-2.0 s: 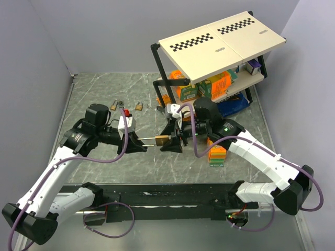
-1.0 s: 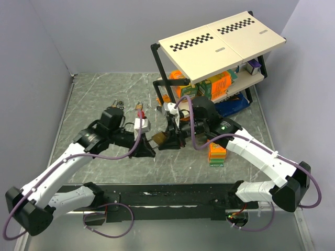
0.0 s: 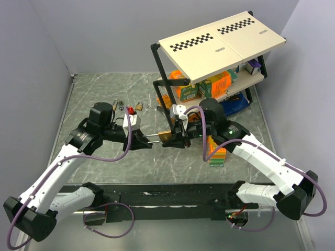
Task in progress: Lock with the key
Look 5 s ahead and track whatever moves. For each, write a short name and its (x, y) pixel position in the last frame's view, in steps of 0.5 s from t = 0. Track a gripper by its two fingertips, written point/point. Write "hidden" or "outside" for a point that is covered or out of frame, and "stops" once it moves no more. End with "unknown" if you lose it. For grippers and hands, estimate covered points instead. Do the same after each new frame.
robot's left gripper: (151, 144)/(151, 145) (152, 144)/(152, 145) (151, 143)/(151, 144) (150, 143)/(150, 144) (149, 144)/(149, 145) (149, 145)/(149, 146) (154, 151)/(154, 151) (160, 154)/(160, 155) (155, 147)/(155, 148) (152, 144)/(152, 145) (151, 142)/(151, 143)
robot's right gripper: (163, 145)/(163, 141) (163, 145)/(163, 141) (164, 147)/(164, 143) (165, 151)/(164, 143) (164, 153)/(163, 142) (162, 148)/(162, 145) (162, 151)/(162, 148) (156, 147)/(156, 144) (159, 142)/(158, 138) (165, 148)/(164, 144) (166, 156)/(164, 145)

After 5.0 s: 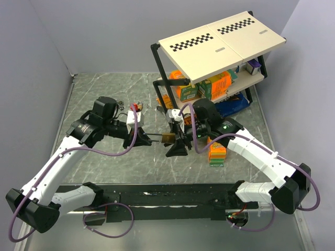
large brass padlock: (162, 138) (161, 139) (160, 141) (158, 139) (158, 137) (157, 135) (157, 135) (158, 136) (159, 138) (159, 139) (150, 123)
robot's left gripper: (151, 142)/(151, 143) (151, 143)/(151, 144) (152, 141)/(151, 147) (145, 139)/(145, 144) (146, 136)/(146, 141) (148, 136)/(147, 139) (149, 137)/(149, 141) (153, 141)/(153, 142) (158, 144)/(158, 145) (159, 146)/(159, 146) (141, 116)/(147, 122)
robot's right gripper: (166, 155)/(164, 145) (165, 154)/(164, 145) (164, 150)/(163, 147) (163, 150)/(162, 146) (161, 147)/(161, 144) (160, 146)/(160, 143) (160, 146)/(160, 142) (160, 147)/(160, 144) (160, 150)/(160, 147) (161, 153)/(161, 150) (153, 132)/(154, 129)

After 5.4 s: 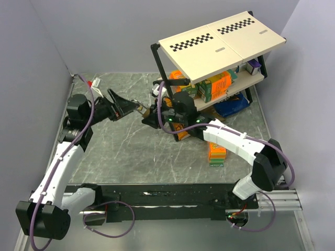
large brass padlock: (142, 109) (135, 110) (132, 111) (131, 112) (131, 113) (131, 113) (132, 113) (132, 113) (117, 103) (100, 96) (83, 104)
small silver keys: hidden hidden hidden hidden (142, 127) (142, 127) (142, 126) (143, 124) (144, 129) (145, 133) (145, 134)
robot's left gripper: (132, 109)/(139, 105) (130, 107)/(136, 100) (132, 109)/(135, 104) (133, 110)/(136, 105) (128, 111)/(133, 106) (129, 111)/(133, 107) (130, 111)/(133, 106) (130, 111)/(133, 106) (124, 105)/(128, 99) (97, 92)/(102, 87) (80, 104)/(88, 103)
robot's right gripper: (142, 121)/(144, 118) (133, 117)/(135, 114) (130, 120)/(132, 117) (131, 119)/(133, 117) (132, 122)/(138, 112) (138, 125)/(142, 117) (139, 124)/(141, 119) (141, 121)/(141, 121) (141, 117)/(141, 117) (144, 131)/(144, 131) (144, 132)/(144, 132)

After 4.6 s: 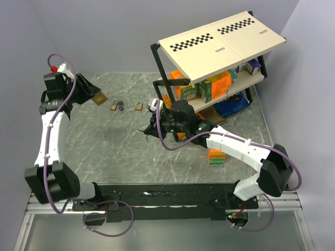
large brass padlock: (97, 96) (80, 106) (78, 110) (78, 110) (77, 110) hidden hidden hidden hidden hidden (77, 110)
small silver keys: (144, 134) (145, 134) (147, 131) (147, 130) (147, 128) (142, 121) (134, 111) (132, 109) (132, 109) (120, 108) (110, 101)
robot's left gripper: (92, 94)/(99, 90) (77, 104)/(85, 103) (75, 109)/(83, 110) (75, 108)/(83, 109) (73, 106)/(86, 108) (81, 86)/(94, 89) (120, 112)/(125, 118) (131, 111)/(135, 116) (135, 113)/(135, 113) (128, 116)/(128, 116) (101, 113)/(101, 113)
robot's right gripper: (144, 131)/(144, 131) (145, 131)/(145, 131) (147, 128)/(147, 128) (148, 128)/(148, 128) (148, 127)/(148, 127) (143, 112)/(143, 112) (133, 105)/(133, 105) (132, 106)/(132, 106) (132, 107)/(132, 107) (130, 113)/(140, 101) (133, 122)/(142, 106)

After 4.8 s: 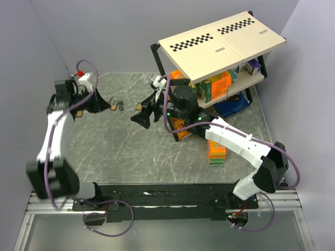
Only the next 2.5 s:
small silver keys: (110, 101) hidden hidden hidden (90, 112) (90, 112)
robot's left gripper: (110, 106)/(110, 106) (95, 110)/(95, 110) (89, 111)/(89, 111) (89, 111)/(89, 111) (86, 112)/(93, 112) (83, 89)/(99, 93)
robot's right gripper: (131, 118)/(141, 103) (135, 124)/(143, 108) (136, 125)/(144, 109) (136, 125)/(144, 109) (136, 125)/(145, 109) (139, 124)/(147, 106)

